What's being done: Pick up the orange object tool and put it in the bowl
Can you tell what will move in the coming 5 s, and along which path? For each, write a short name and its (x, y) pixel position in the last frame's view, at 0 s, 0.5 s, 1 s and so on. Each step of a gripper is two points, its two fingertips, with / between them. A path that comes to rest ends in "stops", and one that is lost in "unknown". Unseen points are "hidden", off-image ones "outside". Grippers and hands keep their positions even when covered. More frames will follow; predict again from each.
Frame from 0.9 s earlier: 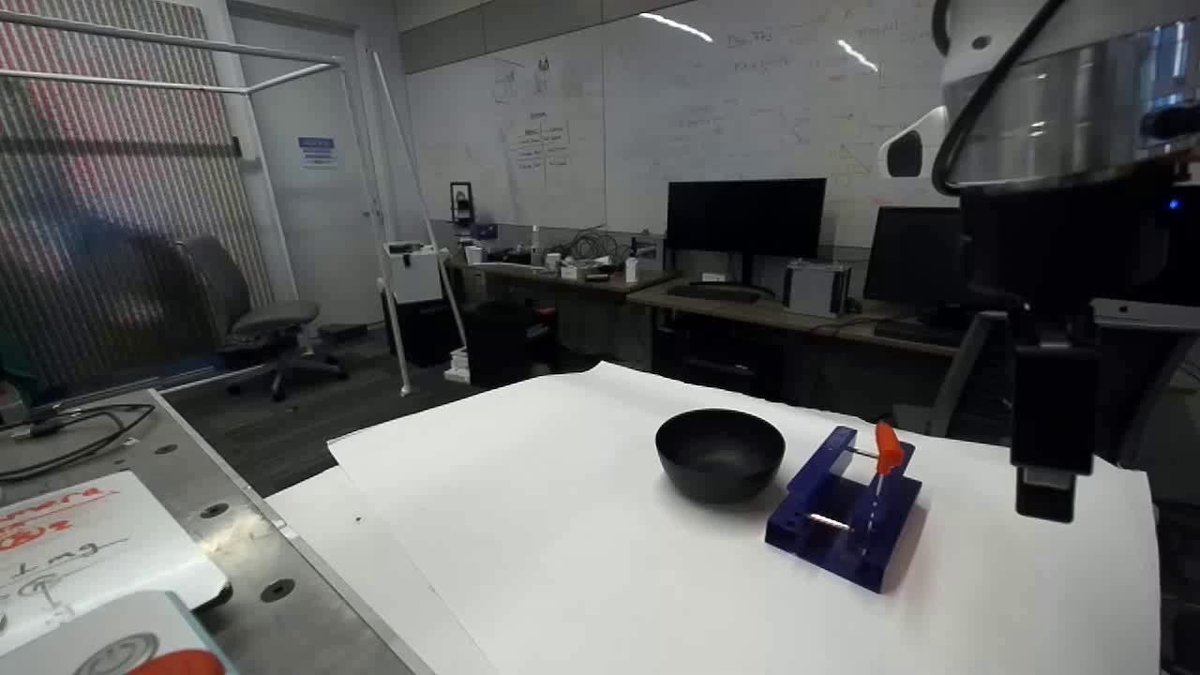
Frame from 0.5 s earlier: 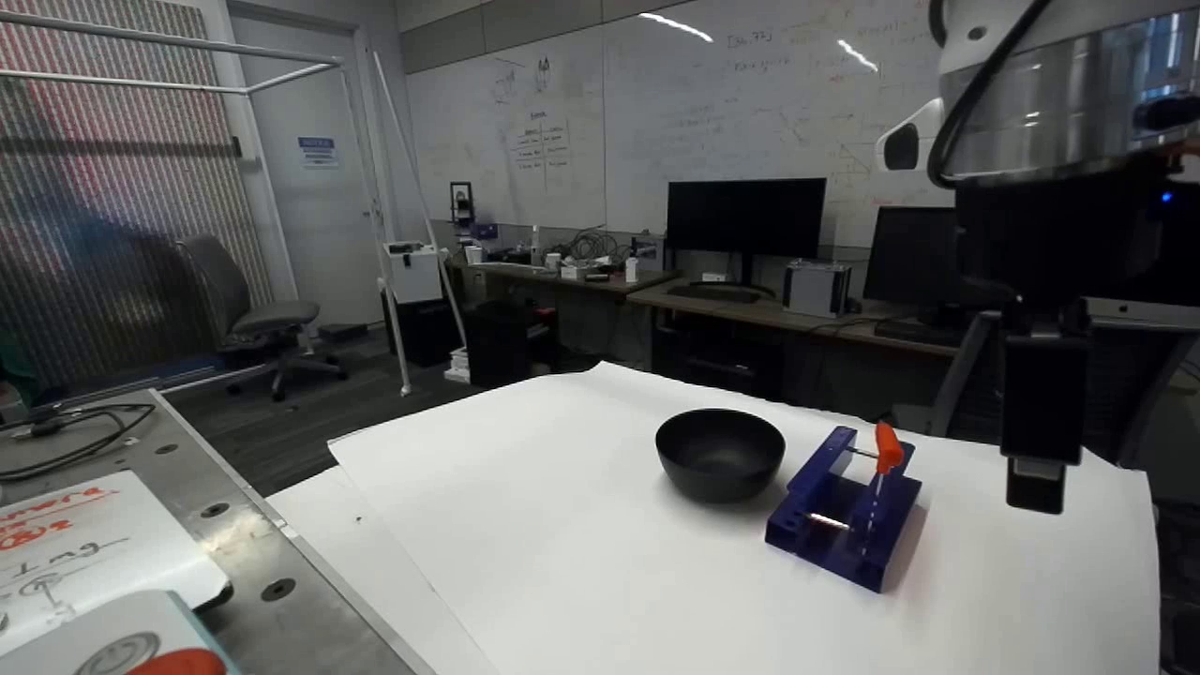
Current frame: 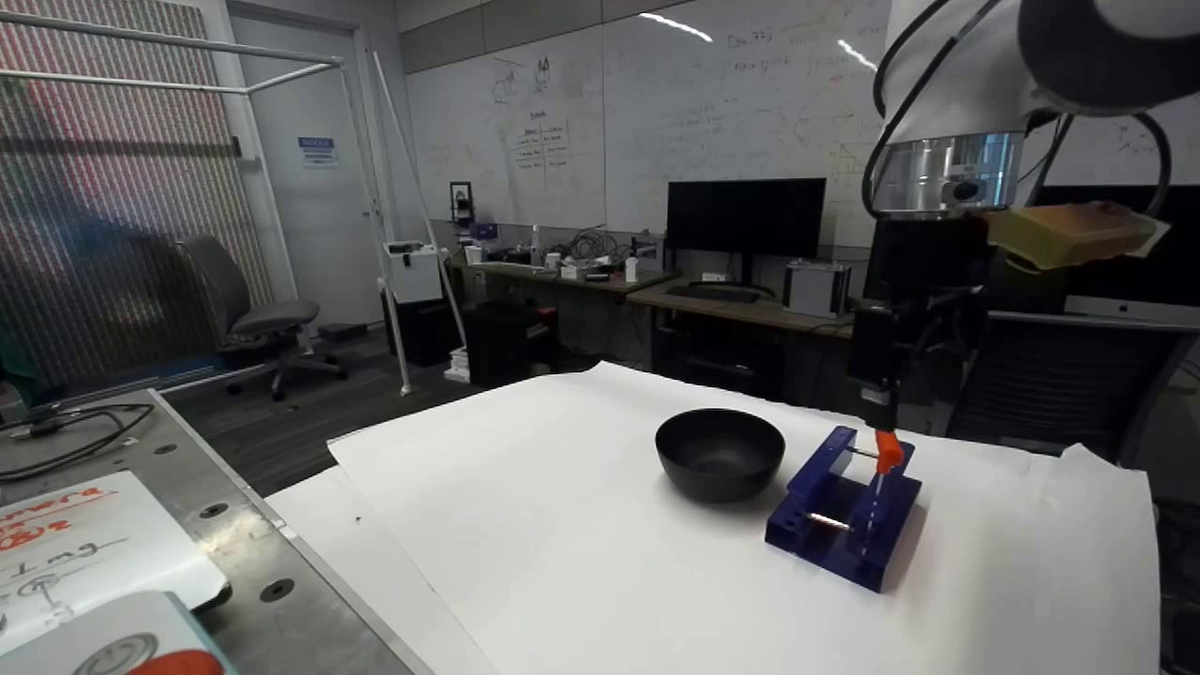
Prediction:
orange T-handle hex key: (883, 478) (883, 478) (883, 478) (889, 467) (917, 364) (852, 311) (767, 380) (739, 392) (740, 410) (749, 428) (747, 432)
gripper: (940, 402)/(883, 430) (915, 419)/(847, 429) (895, 460)/(848, 468) (879, 460)/(863, 463) (928, 362)/(910, 364) (857, 298)/(843, 294) (767, 364)/(756, 359) (727, 392)/(716, 387) (741, 390)/(731, 386) (760, 432)/(731, 424) (781, 428)/(730, 413)

